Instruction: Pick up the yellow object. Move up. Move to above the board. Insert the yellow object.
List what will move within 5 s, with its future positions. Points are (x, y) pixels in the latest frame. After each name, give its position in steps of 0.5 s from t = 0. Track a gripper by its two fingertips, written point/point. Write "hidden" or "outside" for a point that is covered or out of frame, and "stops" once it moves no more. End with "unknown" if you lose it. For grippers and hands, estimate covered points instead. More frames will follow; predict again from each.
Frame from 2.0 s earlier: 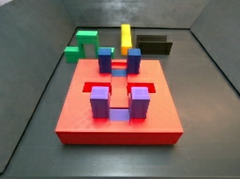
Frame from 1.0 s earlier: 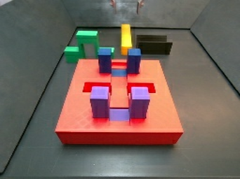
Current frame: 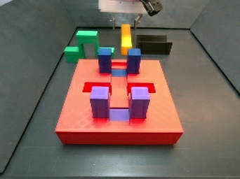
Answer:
yellow bar: (126, 39) (126, 39) (126, 39) (126, 39) (126, 39) (126, 39) (126, 39) (121, 39) (121, 39) (121, 40) (122, 36)
gripper: (135, 28)/(115, 28) (133, 28)/(113, 28) (138, 30)/(118, 29) (136, 33)/(117, 32) (134, 36)/(115, 35) (131, 37)/(111, 35) (131, 38)/(111, 37) (125, 38)/(117, 37) (125, 37)/(116, 37) (125, 38)/(116, 38) (126, 35)/(117, 34)

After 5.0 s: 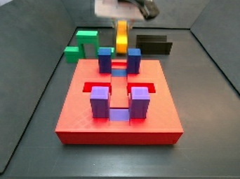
yellow bar: (122, 36) (121, 10) hidden hidden hidden hidden hidden (147, 36) (141, 43) (132, 54) (121, 60)
gripper: (126, 35)/(117, 34) (127, 10)/(117, 10) outside outside outside outside outside (150, 21)/(132, 20) (145, 39)/(126, 38) (137, 52)/(119, 50) (130, 53)/(111, 51)

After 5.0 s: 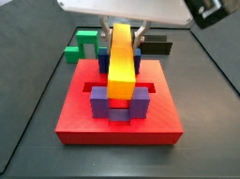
yellow bar: (121, 60) (121, 63) (120, 66) (119, 67) (119, 69) (122, 69) (124, 68) (124, 67) (125, 68) (124, 69) (122, 71)
gripper: (130, 53)/(111, 51) (128, 61)/(110, 58) (128, 62)/(110, 60) (128, 60)/(110, 57) (127, 63)/(110, 60) (128, 63)/(110, 61) (130, 61)/(113, 59) (129, 61)/(112, 59) (129, 61)/(112, 60) (129, 62)/(112, 60) (128, 65)/(111, 63)

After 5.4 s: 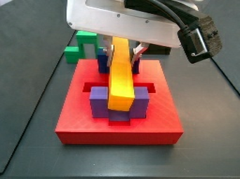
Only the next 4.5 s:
yellow bar: (121, 72) (121, 73) (121, 75) (120, 78) (119, 81) (119, 82) (118, 84) (120, 87) (121, 89) (120, 91)
gripper: (128, 66)/(111, 64) (128, 67)/(111, 64) (128, 67)/(111, 65) (127, 69)/(110, 68) (126, 74)/(109, 73) (126, 75)/(109, 74) (126, 75)/(109, 75) (127, 78)/(110, 78) (128, 81)/(112, 80) (127, 82)/(111, 82)

